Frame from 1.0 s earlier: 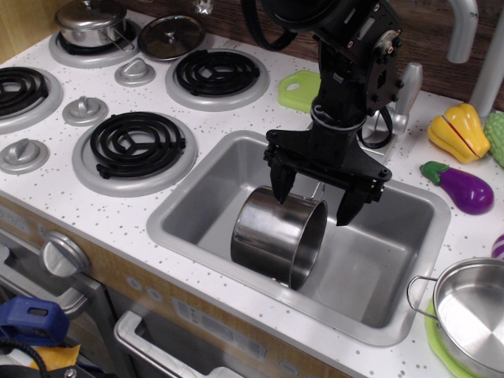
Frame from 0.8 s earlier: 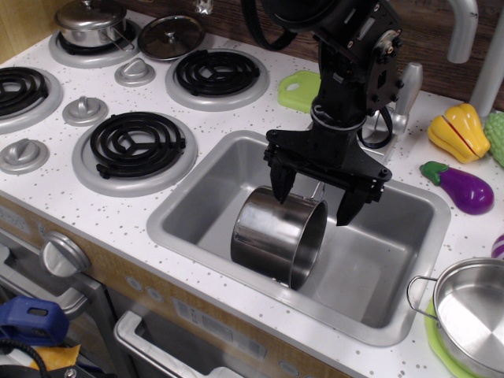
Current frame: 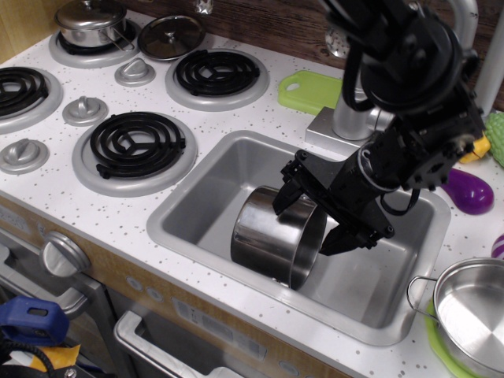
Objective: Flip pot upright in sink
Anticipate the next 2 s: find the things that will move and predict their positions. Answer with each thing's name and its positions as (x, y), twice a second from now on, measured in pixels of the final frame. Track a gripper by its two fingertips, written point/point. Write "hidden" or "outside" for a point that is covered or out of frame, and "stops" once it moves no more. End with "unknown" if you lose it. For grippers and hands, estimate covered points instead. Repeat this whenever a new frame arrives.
steel pot: (279, 237) (279, 237) (269, 234) (285, 231) (302, 233)
black robot gripper: (276, 214)/(321, 252) (258, 210)/(299, 249) (237, 205)/(269, 232) (236, 212)/(257, 221) (248, 224)/(263, 228)

